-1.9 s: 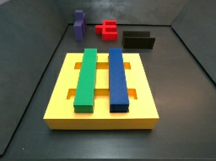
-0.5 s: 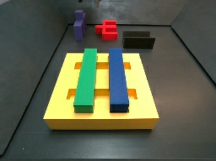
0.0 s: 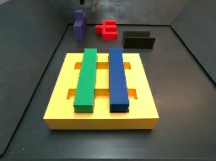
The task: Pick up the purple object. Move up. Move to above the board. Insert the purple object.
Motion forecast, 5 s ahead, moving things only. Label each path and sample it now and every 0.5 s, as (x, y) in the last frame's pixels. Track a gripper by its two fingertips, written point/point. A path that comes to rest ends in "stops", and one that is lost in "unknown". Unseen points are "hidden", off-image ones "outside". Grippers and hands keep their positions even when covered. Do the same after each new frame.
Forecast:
purple three-legged block: (80, 26) (80, 26) (80, 26) (80, 26) (80, 26) (80, 26) (81, 25) (82, 24) (82, 23) (80, 11) hidden
robot gripper: (82, 4)/(94, 11) (82, 7)/(88, 14) (82, 9)/(82, 16) (82, 11)/(80, 18) (82, 12)/(80, 19) (82, 13)/(80, 18) (82, 12)/(81, 15) (83, 11)/(82, 14) (84, 10)/(82, 13) outside outside

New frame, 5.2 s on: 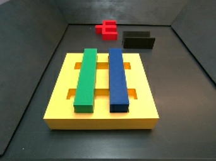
purple three-legged block: hidden (99, 0) (106, 0) (106, 0) (104, 0) (103, 4) (100, 45) (101, 63) (101, 68) (100, 72) (101, 78)
robot gripper: outside outside outside outside outside outside (86, 22)/(112, 22) (89, 45)/(112, 45) (89, 52)/(111, 52) (89, 57)/(111, 58) (91, 63)/(112, 64)

